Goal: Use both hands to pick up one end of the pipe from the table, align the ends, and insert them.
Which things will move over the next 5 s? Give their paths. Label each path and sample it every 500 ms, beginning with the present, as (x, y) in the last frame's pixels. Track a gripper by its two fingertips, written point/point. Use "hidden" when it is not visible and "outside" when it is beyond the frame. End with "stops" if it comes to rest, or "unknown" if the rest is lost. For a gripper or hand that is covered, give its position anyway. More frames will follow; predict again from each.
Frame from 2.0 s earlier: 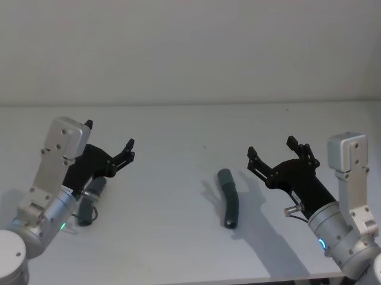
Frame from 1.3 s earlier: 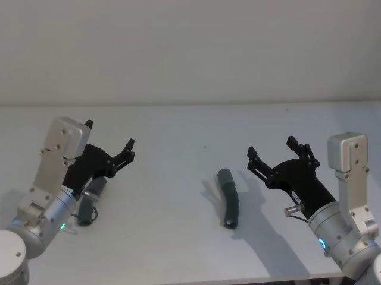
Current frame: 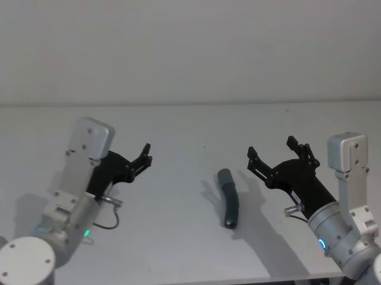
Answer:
robot's left gripper: (106, 128)/(146, 146) (116, 141)/(158, 156) (105, 149)/(149, 163) (97, 157)/(141, 170) (89, 169)/(132, 179) (80, 178)/(123, 186) (79, 180)/(120, 188) (75, 182)/(114, 189) (75, 181)/(113, 187) (79, 183)/(115, 189) (90, 188)/(110, 191)

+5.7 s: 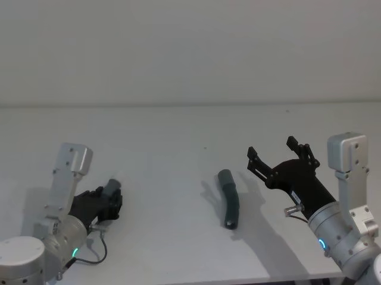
gray hose with white connector: (104, 200) (121, 182) (138, 164) (150, 150) (137, 152) (121, 157) (123, 162) (133, 170) (135, 174) stops
robot's left gripper: (103, 190)/(116, 192) (128, 164)/(141, 168) (152, 144)/(163, 150) (159, 138)/(169, 146) (151, 142)/(157, 152) (134, 148)/(137, 158) (139, 154)/(141, 164) (148, 164)/(150, 174) (150, 168)/(152, 178) stops
robot's right gripper: (250, 149)/(289, 138) (250, 149)/(289, 138) (250, 149)/(289, 138) (250, 149)/(289, 138) (250, 149)/(289, 138) (250, 149)/(289, 138) (250, 149)/(289, 138) (250, 149)/(289, 138) (248, 147)/(287, 135) (235, 143)/(274, 135) (219, 166)/(257, 159)

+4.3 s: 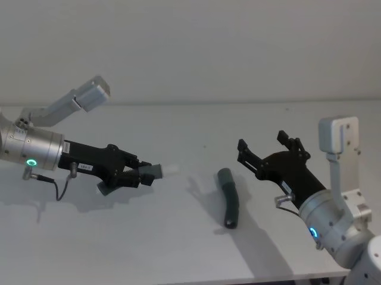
gray hose with open socket: (230, 198) (230, 198) (230, 198) (230, 198) (230, 198) (230, 198) (229, 198) (228, 198) (226, 194) (217, 179) (209, 169)
robot's right gripper: (240, 142)/(279, 132) (225, 154)/(264, 147) (212, 182)/(250, 171) (208, 193)/(244, 179) (211, 194)/(248, 181) (215, 196)/(251, 186) (220, 196)/(246, 189) (226, 198)/(236, 196) (223, 198)/(231, 196) (214, 182)/(221, 178) (204, 172)/(210, 166)

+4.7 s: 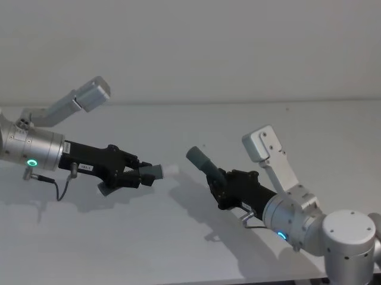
gray hose with white connector: (136, 176) (134, 177) (125, 179) (115, 183) (112, 185) stops
gray hose with open socket: (214, 173) (206, 167) (203, 166) (208, 172) (215, 177) (215, 177) (213, 177) (212, 179) (210, 182) (208, 183) (205, 183)
robot's left gripper: (151, 169)/(153, 179) (151, 170)/(153, 180) (143, 173)/(142, 184) (134, 179)/(131, 189) (131, 181)/(127, 192) stops
robot's right gripper: (210, 177)/(217, 172) (202, 170)/(207, 163) (200, 169)/(204, 160) (206, 175)/(207, 165) (216, 182)/(216, 172) (216, 181)/(216, 170) (214, 180)/(214, 169) (216, 186)/(216, 175) (213, 187)/(213, 177) (210, 188)/(210, 177) (207, 188)/(207, 177)

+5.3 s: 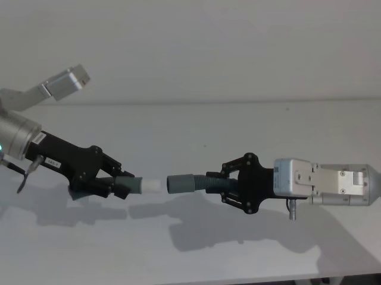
gray hose with white connector: (113, 185) (115, 185) (117, 183) (119, 182) (120, 182) (122, 182) (123, 181) (129, 182) (129, 183) (127, 185) (126, 186)
robot's left gripper: (132, 181)/(129, 192) (135, 181)/(131, 192) (136, 180)/(133, 190) (138, 179)/(134, 189) (139, 179)/(135, 189) (141, 178)/(137, 188) (142, 177)/(139, 187) (147, 178)/(144, 187) (148, 179)/(145, 189) (146, 182)/(143, 191) (143, 183)/(140, 193)

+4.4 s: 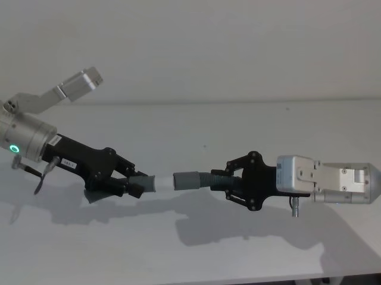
gray hose with white connector: (127, 185) (126, 186) (124, 187) (125, 187) (127, 187) (129, 187) (130, 187) (134, 187) (136, 186) (138, 185) (141, 187)
robot's left gripper: (146, 181)/(143, 191) (144, 183)/(140, 193) (142, 184)/(139, 194) (143, 183)/(140, 192) (145, 183)/(142, 192) (147, 182)/(144, 192) (148, 183)/(145, 192) (152, 183)/(149, 193) (153, 181)/(151, 190) (155, 181)/(152, 190) (157, 184)/(154, 193)

